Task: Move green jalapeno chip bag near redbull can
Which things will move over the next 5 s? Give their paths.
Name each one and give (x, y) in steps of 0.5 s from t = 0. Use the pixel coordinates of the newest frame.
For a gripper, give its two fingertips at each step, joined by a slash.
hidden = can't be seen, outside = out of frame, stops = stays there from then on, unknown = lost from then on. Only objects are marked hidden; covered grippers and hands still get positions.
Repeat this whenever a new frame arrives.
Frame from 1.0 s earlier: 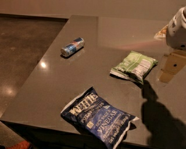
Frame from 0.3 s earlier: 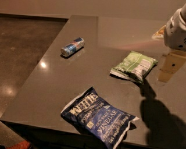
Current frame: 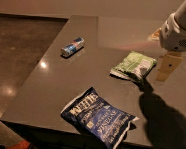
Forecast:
green jalapeno chip bag: (134, 67) (134, 67) (134, 67) (134, 67) (134, 67) (134, 67) (134, 67) (127, 62) (119, 60) (110, 58) (102, 55)
robot gripper: (148, 39)/(158, 84) (141, 44)/(156, 86) (136, 48)/(153, 88) (132, 52)/(150, 91) (129, 56)/(147, 93) (127, 62)/(139, 87) (128, 65)/(133, 77) (120, 58)/(124, 67) (112, 54)/(115, 61) (103, 52)/(106, 59) (95, 50)/(98, 56)

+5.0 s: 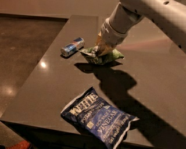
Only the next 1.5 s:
green jalapeno chip bag: (102, 55) (95, 53) (91, 52) (89, 52)
robot gripper: (95, 50)/(98, 56) (89, 47)/(92, 54) (85, 47)/(88, 53) (84, 47)/(86, 53)

